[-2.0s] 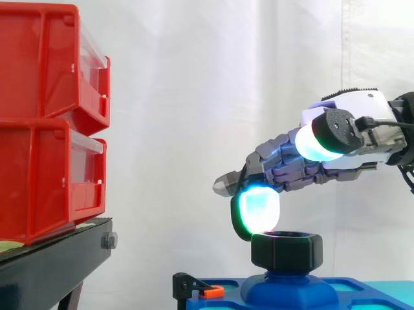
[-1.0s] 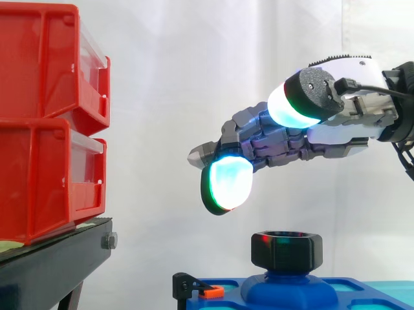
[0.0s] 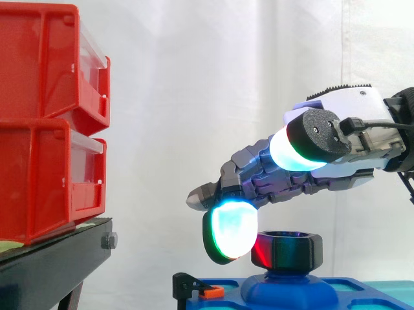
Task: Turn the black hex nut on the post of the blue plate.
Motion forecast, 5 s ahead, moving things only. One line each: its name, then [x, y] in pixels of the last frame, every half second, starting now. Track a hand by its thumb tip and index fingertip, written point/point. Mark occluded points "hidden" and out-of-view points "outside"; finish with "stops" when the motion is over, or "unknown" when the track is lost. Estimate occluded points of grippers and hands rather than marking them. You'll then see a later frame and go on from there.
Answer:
five-fingered robot hand: [285, 149]/[233, 254] [288, 143]/[240, 243] [294, 141]/[243, 240] [297, 138]/[249, 233] [302, 137]/[256, 229] [299, 118]/[241, 209] [283, 108]/[215, 203] [294, 151]/[223, 250] [299, 161]/[228, 259] [301, 159]/[231, 254] [303, 158]/[234, 249]

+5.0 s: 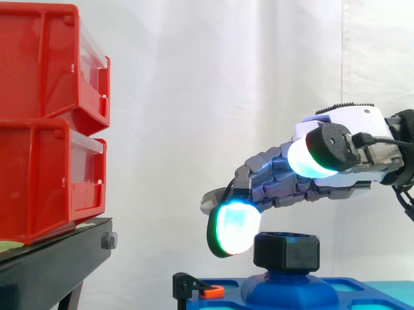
five-fingered robot hand: [303, 158]/[234, 249] [310, 154]/[241, 243] [312, 152]/[241, 243] [309, 152]/[236, 247] [306, 151]/[230, 252] [306, 151]/[228, 254] [303, 152]/[229, 251] [301, 150]/[230, 245] [307, 147]/[231, 245] [307, 146]/[227, 249] [309, 148]/[228, 255]

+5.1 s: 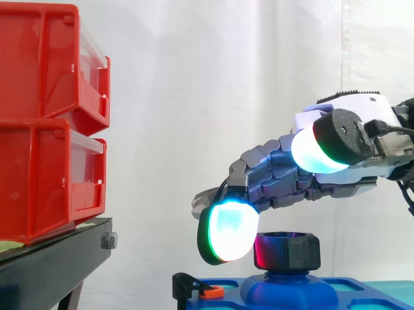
five-fingered robot hand: [309, 149]/[228, 256] [310, 156]/[232, 261] [313, 160]/[234, 261] [313, 163]/[233, 258] [315, 163]/[237, 254] [319, 162]/[243, 251] [323, 156]/[247, 242] [315, 123]/[237, 211] [309, 117]/[225, 214] [310, 125]/[221, 231] [314, 132]/[224, 241]

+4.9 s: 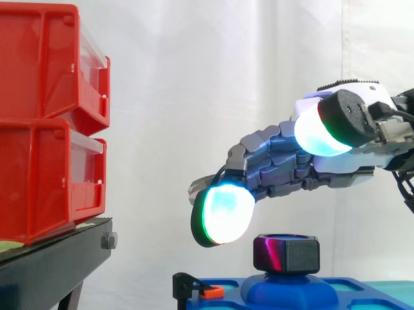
five-fingered robot hand: [314, 130]/[223, 239] [315, 139]/[229, 247] [314, 144]/[234, 250] [310, 144]/[235, 246] [308, 145]/[236, 244] [310, 148]/[239, 243] [313, 149]/[243, 242] [317, 149]/[248, 240] [321, 149]/[252, 239] [322, 138]/[252, 225] [320, 129]/[249, 218]

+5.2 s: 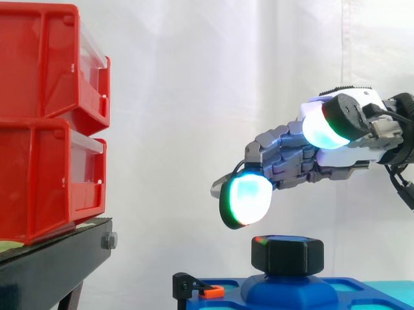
five-fingered robot hand: [320, 129]/[247, 220] [312, 129]/[238, 227] [305, 130]/[230, 233] [306, 137]/[229, 238] [306, 143]/[228, 244] [306, 148]/[227, 248] [305, 150]/[228, 248] [310, 163]/[231, 257] [312, 161]/[232, 252] [321, 155]/[239, 243] [329, 157]/[248, 242]

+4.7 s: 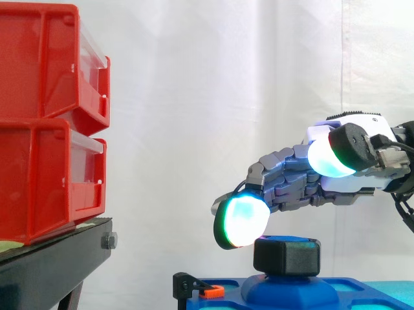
five-fingered robot hand: [325, 156]/[242, 242] [332, 158]/[252, 242] [335, 152]/[256, 233] [328, 128]/[247, 211] [318, 117]/[234, 209] [316, 133]/[230, 237] [315, 138]/[230, 243] [314, 142]/[230, 245] [315, 148]/[232, 249] [317, 150]/[236, 250] [320, 153]/[240, 251]

